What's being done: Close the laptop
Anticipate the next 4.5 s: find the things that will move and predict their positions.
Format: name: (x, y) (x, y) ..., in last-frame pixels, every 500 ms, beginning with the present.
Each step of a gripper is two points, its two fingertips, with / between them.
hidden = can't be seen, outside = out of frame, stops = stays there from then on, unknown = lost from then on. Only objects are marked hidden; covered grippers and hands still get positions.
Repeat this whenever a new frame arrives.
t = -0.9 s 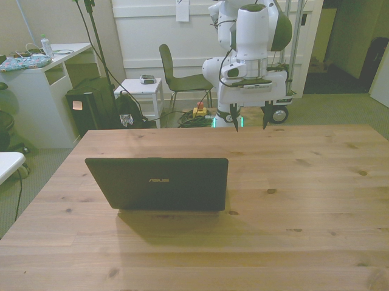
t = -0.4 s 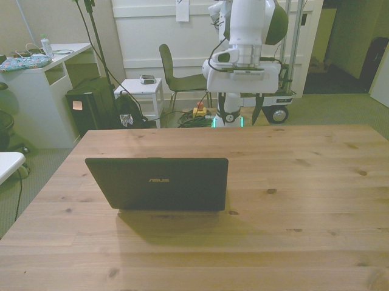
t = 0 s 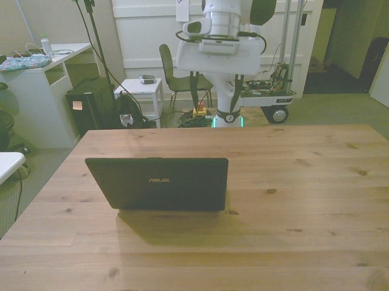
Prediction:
black laptop: (162, 183) (162, 183) (162, 183) (162, 183) (162, 183) (163, 181) (164, 179) (165, 174) (170, 174) (172, 183)
gripper: (197, 112)/(232, 114) (153, 92)/(192, 99) (117, 105)/(159, 111) (123, 139)/(162, 142) (128, 172)/(165, 173) (141, 177)/(166, 177) (155, 175)/(166, 175) (174, 164)/(176, 164) (184, 155)/(186, 155) (195, 150)/(197, 150)

